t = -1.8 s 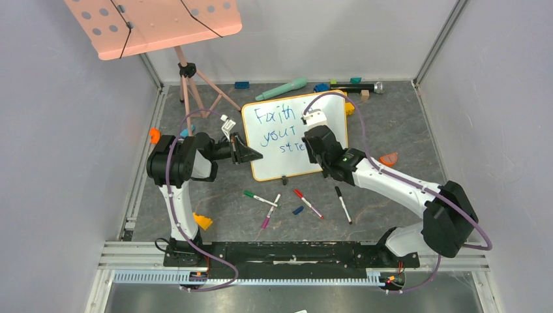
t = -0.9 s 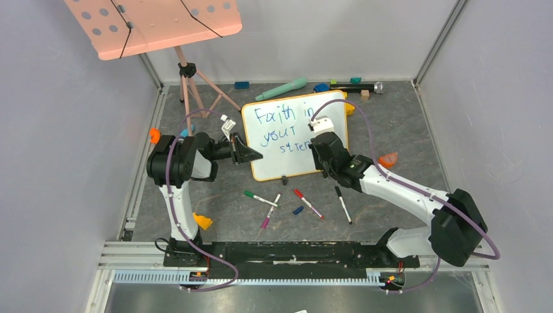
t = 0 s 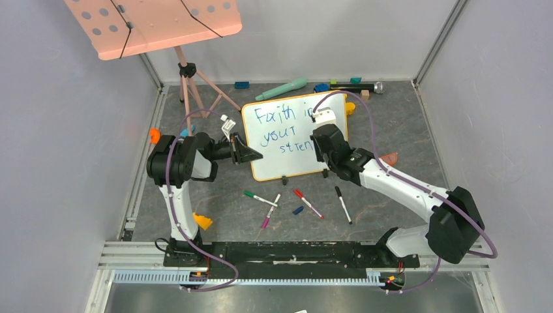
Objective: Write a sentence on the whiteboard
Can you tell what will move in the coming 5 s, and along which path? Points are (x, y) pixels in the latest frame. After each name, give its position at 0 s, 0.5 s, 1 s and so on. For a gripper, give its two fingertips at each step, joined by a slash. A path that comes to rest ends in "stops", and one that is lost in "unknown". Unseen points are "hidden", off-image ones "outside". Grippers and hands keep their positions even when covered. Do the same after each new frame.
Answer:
robot's right gripper: (321, 145)/(322, 145) (318, 145)/(319, 144) (321, 151)/(323, 150) (321, 143)/(322, 143) (324, 152)/(325, 152) (319, 157)/(320, 157) (324, 147)/(325, 147) (324, 144)/(325, 144) (330, 143)/(331, 143) stops

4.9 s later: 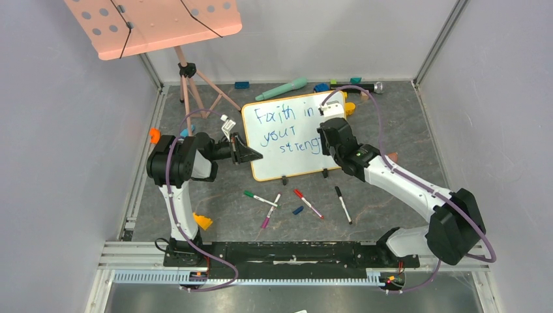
robot's right gripper: (327, 139)/(328, 138) (330, 149)/(331, 149) (332, 138)/(333, 138) (332, 136)/(333, 136) (334, 148)/(335, 147) (333, 145)/(334, 145) (336, 140)/(337, 139) (337, 148)/(338, 148) (339, 147)/(340, 146) (339, 152)/(340, 151) (346, 145)/(347, 145)

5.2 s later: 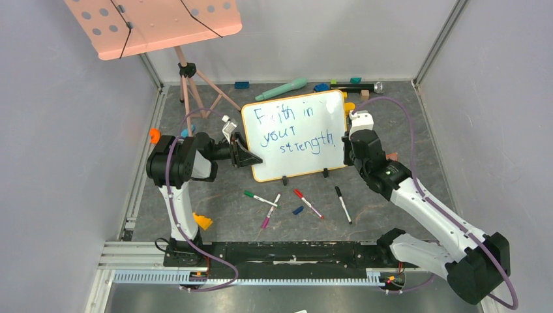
blue whiteboard marker: (353, 147) (354, 148) (354, 148) (353, 146) (352, 147) (352, 153) (355, 160) (356, 161) (357, 170) (345, 186) (328, 201)
blue marker cap: (298, 210) (298, 210) (298, 210) (298, 210) (298, 210) (298, 210) (298, 210) hidden hidden hidden (294, 197)
robot's left gripper: (262, 156)/(262, 160) (262, 154)/(262, 164) (246, 151)/(250, 157) (231, 143)/(240, 153) (207, 141)/(223, 149) (262, 161)/(277, 164) (279, 199)/(292, 213) (289, 207)/(297, 219) (299, 208)/(299, 208) (289, 208)/(289, 208) (293, 197)/(293, 197)
robot's right gripper: (347, 147)/(348, 147) (348, 148)/(349, 148) (347, 149)/(348, 149) (345, 145)/(346, 145) (343, 143)/(344, 142) (347, 153)/(348, 152) (352, 160)/(353, 160) (351, 160)/(353, 160) (353, 167)/(354, 167) (338, 193)/(339, 193) (324, 202)/(325, 202)

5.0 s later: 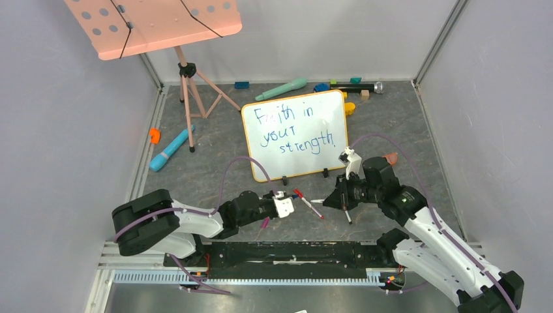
blue whiteboard marker: (328, 201) (326, 201) (324, 202) (322, 202) (319, 204) (313, 206) (308, 208) (306, 206) (310, 202) (320, 193) (323, 211)
blue marker cap: (294, 196) (299, 205) (299, 205) (299, 205) (299, 205) (297, 206) hidden hidden hidden (306, 189) (311, 201)
robot's left gripper: (293, 197)/(293, 197) (299, 205)/(299, 205) (299, 205)/(299, 205) (299, 205)/(299, 205) (299, 205)/(299, 205) (297, 207)/(297, 207) (290, 213)/(290, 213) (290, 210)/(290, 210) (295, 199)/(297, 206) (280, 172)/(293, 186) (240, 163)/(264, 169)
robot's right gripper: (324, 202)/(325, 202) (322, 202)/(323, 201) (321, 203)/(321, 202) (319, 203)/(319, 203) (317, 205)/(318, 204) (306, 209)/(307, 208) (297, 213)/(298, 213) (294, 211)/(295, 211) (301, 204)/(302, 204) (316, 190)/(318, 190) (322, 181)/(342, 178)

